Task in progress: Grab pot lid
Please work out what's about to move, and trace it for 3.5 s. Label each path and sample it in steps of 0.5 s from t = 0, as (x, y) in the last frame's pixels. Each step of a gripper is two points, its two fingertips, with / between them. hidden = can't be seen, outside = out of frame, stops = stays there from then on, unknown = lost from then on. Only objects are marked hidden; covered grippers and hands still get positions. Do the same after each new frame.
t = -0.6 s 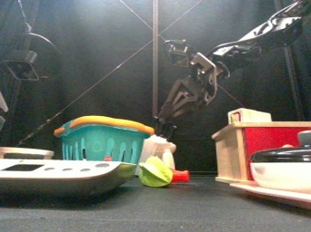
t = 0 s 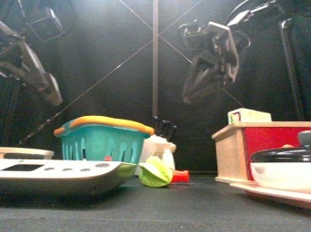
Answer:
left gripper: (55, 105)/(61, 103) (70, 95)/(74, 93) (81, 88)/(85, 85) (78, 91)/(82, 88) (76, 94)/(80, 91) stops
right gripper: (188, 103)/(184, 101) (245, 93)/(249, 92) (295, 90)/(303, 91) (297, 116)/(308, 118) (301, 133)/(307, 132) (309, 142)/(309, 136) (309, 144)/(309, 138) (309, 146)/(308, 143)

